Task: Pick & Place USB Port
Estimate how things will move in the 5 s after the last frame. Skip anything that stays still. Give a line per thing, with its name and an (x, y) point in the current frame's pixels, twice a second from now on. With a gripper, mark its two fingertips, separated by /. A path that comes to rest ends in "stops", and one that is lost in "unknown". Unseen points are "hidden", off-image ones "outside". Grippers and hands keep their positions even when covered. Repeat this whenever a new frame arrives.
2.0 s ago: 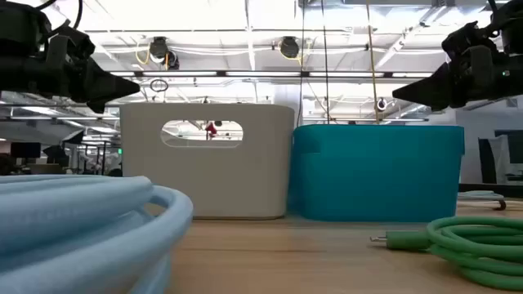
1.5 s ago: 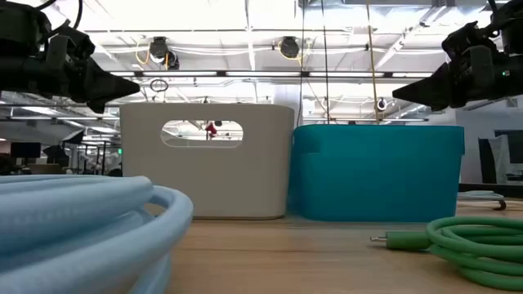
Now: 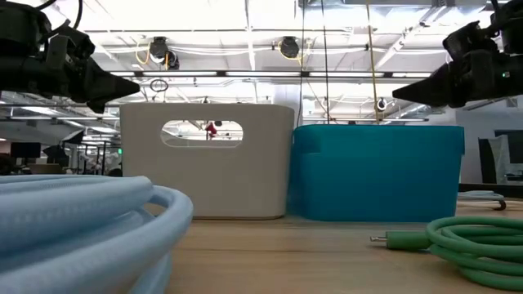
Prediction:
red USB cable: hidden hidden hidden hidden hidden hidden hidden hidden (350, 106) (350, 98) (350, 84)
robot's left gripper: (140, 89)/(139, 88) (140, 89)/(140, 88) (123, 11)/(122, 9) (124, 14)/(124, 12) (123, 10)/(122, 8) (134, 34)/(133, 32) (134, 36)/(133, 34) (135, 38)/(134, 36) (135, 40)/(134, 38) (139, 54)/(138, 53) (137, 46)/(136, 44)
robot's right gripper: (395, 113)/(395, 113) (394, 110)/(394, 110) (401, 35)/(401, 35) (397, 11)/(397, 12) (361, 83)/(362, 75) (408, 149)/(399, 143) (389, 195)/(379, 186) (375, 197)/(371, 191) (359, 144)/(360, 144) (343, 18)/(343, 20) (340, 57)/(341, 58)

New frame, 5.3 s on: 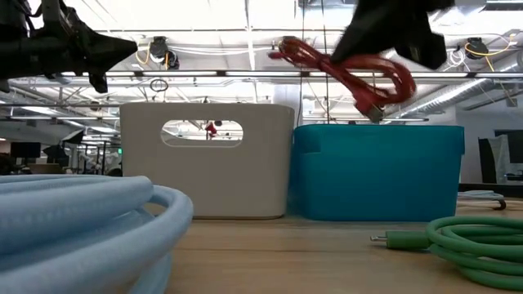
red USB cable: (350, 75) (368, 89) (346, 66) (357, 76) (381, 99) (394, 84) (386, 65) (375, 104) (363, 115) hidden hidden
robot's left gripper: (137, 47)/(137, 45) (137, 47)/(136, 45) (137, 49)/(137, 48) (140, 58)/(140, 57) (142, 82)/(142, 81) (141, 107)/(141, 106) (143, 114)/(143, 113) (144, 109)/(144, 108) stops
robot's right gripper: (332, 61)/(333, 62) (348, 62)/(349, 63) (340, 89)/(341, 90) outside (397, 79)/(396, 79) (383, 89)/(383, 89) (413, 98)/(413, 98) (361, 94)/(361, 94) (355, 111)/(355, 111) (361, 129)/(360, 129) (343, 126)/(315, 118)

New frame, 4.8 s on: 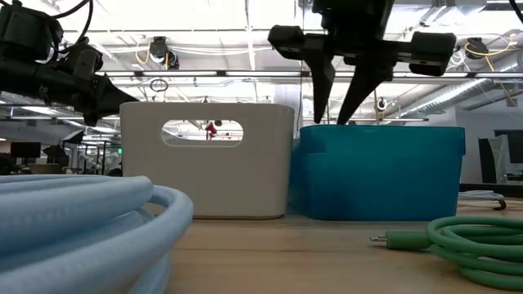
robot's left gripper: (145, 107)/(145, 106) (146, 96)/(147, 95) (170, 57)/(169, 54) (188, 109)/(195, 113) (194, 100)/(200, 104) (198, 139)/(198, 144) (203, 164)/(203, 168) (206, 172)/(207, 175) (201, 185)/(202, 190) (204, 173)/(204, 173) (226, 80)/(226, 80)
robot's right gripper: (339, 125)/(321, 121) (294, 57)/(277, 40) (307, 23)/(306, 25) (330, 39)/(332, 46) (341, 53)/(341, 59) (341, 53)/(341, 59) (342, 55)/(342, 60) (345, 64)/(345, 68) (344, 61)/(344, 66) (344, 59)/(344, 65) (343, 55)/(343, 63)

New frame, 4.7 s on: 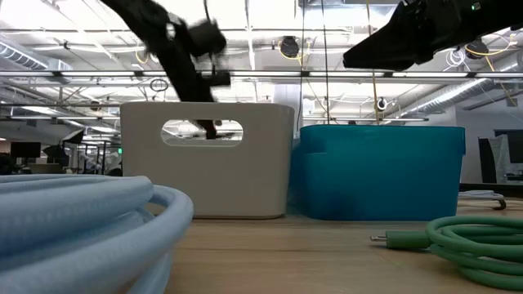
black coiled cable: hidden (226, 70) (244, 19) (235, 75) hidden hidden hidden hidden hidden hidden hidden
robot's left gripper: (217, 135)/(217, 135) (215, 54)/(215, 54) outside (220, 84)/(220, 84) (209, 81)/(209, 81) (203, 96)/(203, 96) (202, 114)/(196, 112) (212, 46)/(209, 43) (150, 78)/(147, 80) (128, 83)/(123, 84) (106, 94)/(100, 97)
robot's right gripper: (343, 57)/(344, 63) (343, 55)/(343, 63) (340, 44)/(341, 54) (339, 48)/(340, 59) (339, 50)/(340, 60) (339, 50)/(340, 61) (339, 50)/(340, 61) (339, 50)/(341, 61) (343, 57)/(343, 68) (379, 79)/(365, 89) (428, 156)/(419, 150)

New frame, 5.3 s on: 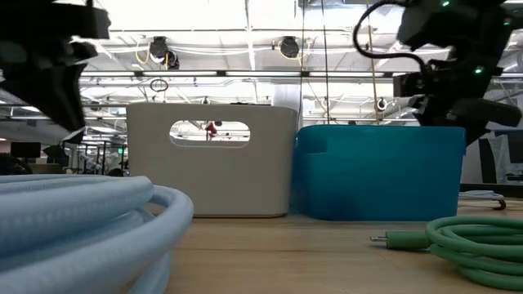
thin blue-gray USB cable: (467, 196) (468, 196) (469, 196) (416, 123) (347, 58) (346, 101) (347, 109) hidden hidden hidden hidden
robot's left gripper: (82, 127)/(75, 131) (74, 126)/(66, 130) (73, 125)/(64, 129) (80, 118)/(72, 121) (73, 109)/(63, 111) (49, 108)/(37, 110) (55, 105)/(44, 107) (55, 105)/(44, 107) (57, 107)/(47, 110) (83, 117)/(76, 120) (79, 117)/(72, 120)
robot's right gripper: (433, 167)/(424, 161) (428, 184)/(419, 178) (461, 221)/(455, 218) (382, 118)/(382, 118) (327, 21)/(327, 21) (329, 95)/(329, 95) (337, 105)/(338, 107) (327, 69)/(330, 83) (410, 46)/(396, 53) (519, 167)/(491, 166) outside/(501, 202)

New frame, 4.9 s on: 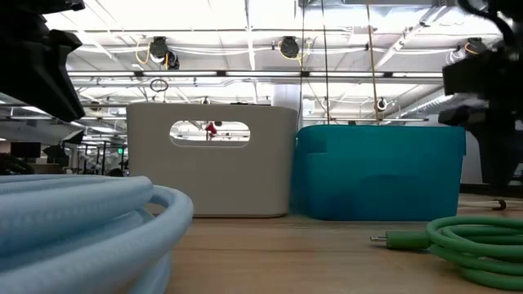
white USB cable: (495, 204) (498, 205) (484, 168) (415, 99) (346, 29) (334, 26) (389, 49) (403, 59) (388, 72) (381, 86) (376, 97)
robot's left gripper: (81, 117)/(74, 120) (79, 117)/(72, 120) (80, 116)/(72, 119) (80, 114)/(72, 117) (83, 107)/(75, 108) (81, 108)/(73, 108) (88, 109)/(82, 109) (94, 102)/(89, 101) (94, 103)/(89, 102) (85, 100)/(79, 99) (75, 97)/(67, 95)
robot's right gripper: outside/(499, 191) (516, 228)/(499, 222) (432, 155)/(432, 155) (365, 68)/(365, 68) (321, 4)/(321, 4) outside (372, 44)/(372, 44) (415, 84)/(415, 84) (358, 89)/(358, 89) (357, 111)/(357, 111) (366, 99)/(366, 99)

